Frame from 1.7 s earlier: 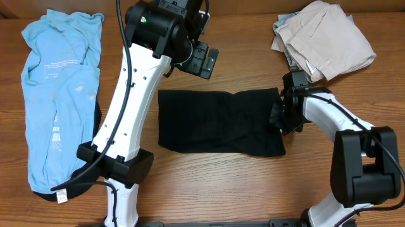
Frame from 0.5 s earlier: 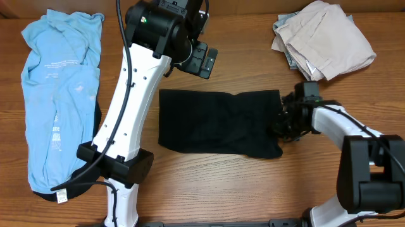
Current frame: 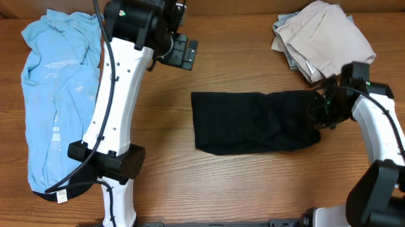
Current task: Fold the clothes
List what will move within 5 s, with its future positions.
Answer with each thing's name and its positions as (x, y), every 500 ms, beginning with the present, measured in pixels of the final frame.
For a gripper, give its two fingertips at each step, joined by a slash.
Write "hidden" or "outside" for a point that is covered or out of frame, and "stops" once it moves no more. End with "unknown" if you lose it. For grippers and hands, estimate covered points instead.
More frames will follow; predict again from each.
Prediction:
black garment: (254, 122) (232, 123) (209, 124) (209, 123) (210, 122) (208, 122) (197, 122) (197, 122) (197, 122) (198, 123) (201, 122)
robot's left gripper: (153, 52)/(188, 60) (136, 48)/(172, 53) (136, 51)/(170, 54) (125, 52)/(159, 53) (120, 51)/(153, 52) (116, 45)/(149, 44) (116, 40)/(149, 40) (116, 41)/(149, 41) stops
robot's right gripper: (297, 114)/(298, 114) (226, 107)/(226, 107) (181, 125)/(201, 119) (213, 96)/(240, 94) (216, 104)/(226, 103) (182, 103)/(182, 103) (176, 123)/(200, 117) (194, 155)/(211, 150) (199, 156)/(206, 155) (202, 162)/(204, 162) (201, 133)/(223, 131)

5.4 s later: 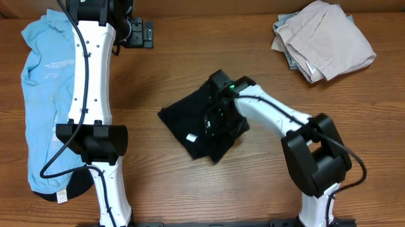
black garment: (204, 120) (247, 87) (254, 98) (261, 108) (268, 119) (272, 117) (277, 116) (280, 115) (280, 115) (280, 115) (288, 116)
robot's right gripper: (211, 133)/(235, 130) (253, 96)/(279, 101) (220, 82)/(247, 79) (220, 92)/(244, 88) (240, 132)/(266, 124) (262, 93)/(289, 104) (262, 124)/(271, 152) (269, 120)/(273, 148) (277, 126)/(282, 150) (271, 123)/(281, 147) (290, 134)/(303, 150)

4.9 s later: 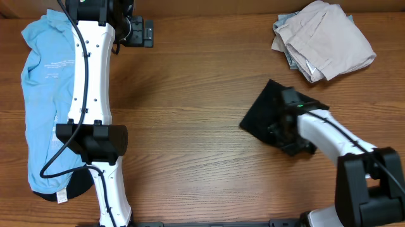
black garment: (283, 116) (304, 117) (307, 115) (311, 112) (321, 60) (328, 10) (321, 24) (326, 33) stops
robot's right gripper: (281, 135)/(292, 150) (301, 130)/(321, 154) (293, 138)/(302, 153) (305, 139)/(305, 139) (334, 57)/(334, 57) (338, 4)/(339, 4) (330, 30)/(334, 30) (319, 52)/(349, 58) (340, 49)/(381, 53) (331, 73)/(371, 77) (332, 55)/(374, 57)

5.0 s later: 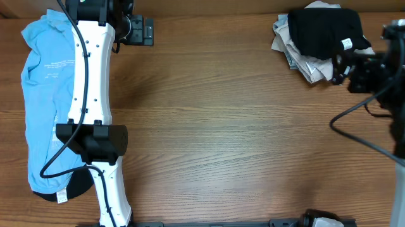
robot's left gripper: (116, 39)/(150, 39) (116, 39)/(150, 39) (116, 39)/(150, 39) (116, 39)/(150, 39) (117, 40)/(151, 40) (83, 65)/(127, 66) (97, 122)/(134, 121) (109, 131)/(143, 132) stops
robot's right gripper: (332, 55)/(374, 57) (283, 113)/(318, 105) (278, 133)/(310, 126) stops

